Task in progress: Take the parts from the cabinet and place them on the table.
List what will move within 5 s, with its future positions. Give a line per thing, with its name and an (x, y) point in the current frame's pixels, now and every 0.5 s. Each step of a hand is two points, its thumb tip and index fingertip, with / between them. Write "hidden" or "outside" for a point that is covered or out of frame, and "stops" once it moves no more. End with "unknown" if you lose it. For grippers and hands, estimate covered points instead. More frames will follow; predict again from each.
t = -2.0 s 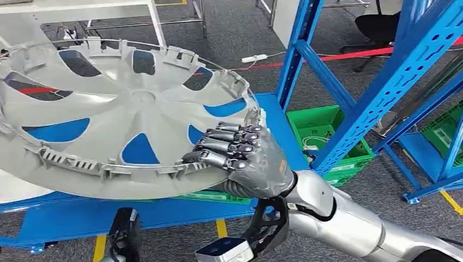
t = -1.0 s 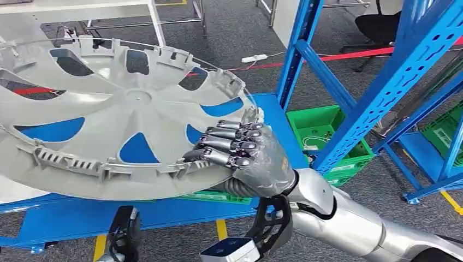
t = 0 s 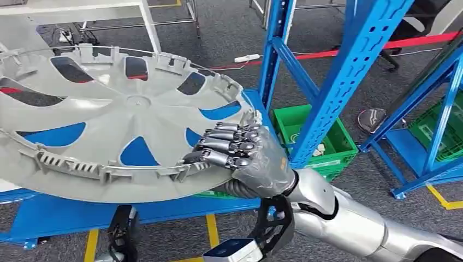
gray plastic wheel cover: (116, 123) (117, 124) (119, 125) (112, 153) (87, 181) (77, 191) (83, 180) (90, 170) (109, 159) (154, 139) (189, 126)
right robot hand: (198, 179)/(182, 159) (200, 180)/(185, 160) (203, 182)/(187, 161) (183, 198)/(170, 171) (163, 217)/(152, 186) (156, 223)/(145, 191) (161, 216)/(150, 186) (167, 211)/(155, 181) (175, 204)/(161, 174) (197, 180)/(187, 152) (216, 163)/(208, 137)

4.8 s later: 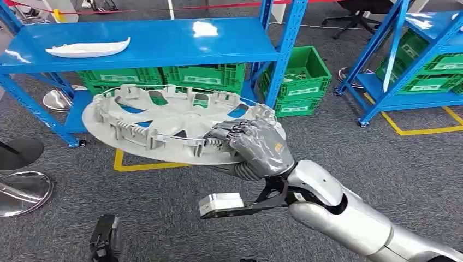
gray plastic wheel cover: (184, 126) (198, 125) (216, 120) (216, 116) (213, 115) (209, 115) (207, 114) (206, 113) stops
right robot hand: (213, 164)/(205, 138) (221, 163)/(214, 135) (233, 159)/(229, 133) (235, 156)/(229, 131) (234, 156)/(228, 130) (234, 156)/(227, 130) stops
standing person's hand: outside outside outside outside outside outside outside outside outside (162, 35)/(168, 40) (219, 30)/(225, 35)

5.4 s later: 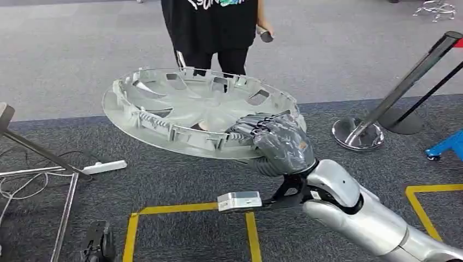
gray plastic wheel cover: (204, 114) (217, 119) (226, 122) (240, 122) (243, 124) (246, 124) (249, 124) (252, 124) (252, 125) (251, 128) (250, 130)
right robot hand: (234, 157)/(226, 132) (241, 160)/(232, 137) (248, 164)/(240, 140) (258, 165)/(252, 140) (261, 167)/(255, 143) (264, 167)/(258, 142) (267, 167)/(260, 142) (270, 166)/(262, 142) stops
standing person's hand: (267, 32)/(273, 37) (321, 39)/(325, 46) (381, 51)/(383, 59) (433, 63)/(434, 71) outside outside outside outside outside outside outside

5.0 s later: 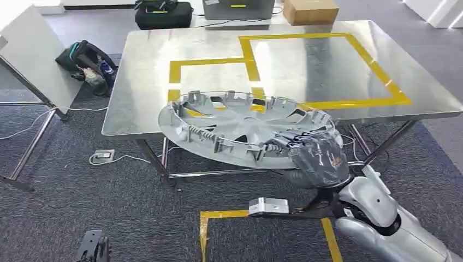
gray plastic wheel cover: (250, 130) (322, 142) (353, 150) (378, 138) (423, 138) (409, 140) (407, 143) (415, 145) (412, 144) (410, 144) (409, 147)
right robot hand: (272, 167)/(264, 145) (320, 177)/(323, 156) (347, 185)/(347, 163) (367, 177)/(367, 151) (400, 177)/(402, 149) (395, 177)/(396, 151) (394, 179)/(395, 154) (394, 179)/(391, 154) (395, 180)/(393, 155) (394, 180)/(392, 155) (395, 180)/(397, 155)
seated person's left hand: outside outside outside outside outside outside outside (177, 9)/(171, 13) (178, 19)/(171, 22) (175, 21)/(168, 25) (175, 22)/(169, 25)
seated person's right hand: outside outside outside outside outside outside outside (273, 3)/(277, 7) (280, 11)/(284, 14) (280, 13)/(285, 17) (284, 15)/(288, 19)

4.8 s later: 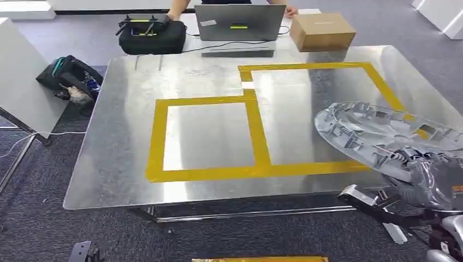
gray plastic wheel cover: (407, 145) (411, 150) (452, 148) (414, 136) (376, 124) (342, 115) (326, 120) (322, 121) (313, 132) (311, 136) (304, 130)
right robot hand: (391, 180)/(389, 156) (402, 179)/(409, 153) (441, 172)/(457, 147) (406, 158)/(417, 134) (371, 144)/(378, 121) (336, 132)/(340, 111) (302, 132)/(312, 114) (297, 130)/(303, 103) (291, 132)/(299, 102) (287, 135)/(295, 105) (285, 136)/(293, 107)
seated person's right hand: (285, 14)/(289, 17) (282, 17)/(287, 20) (294, 17)/(297, 20) (293, 16)/(297, 20) (292, 16)/(296, 20) (292, 16)/(295, 20) (292, 16)/(296, 20) (292, 17)/(296, 20) (292, 17)/(296, 20) (294, 18)/(297, 21) (287, 14)/(292, 17)

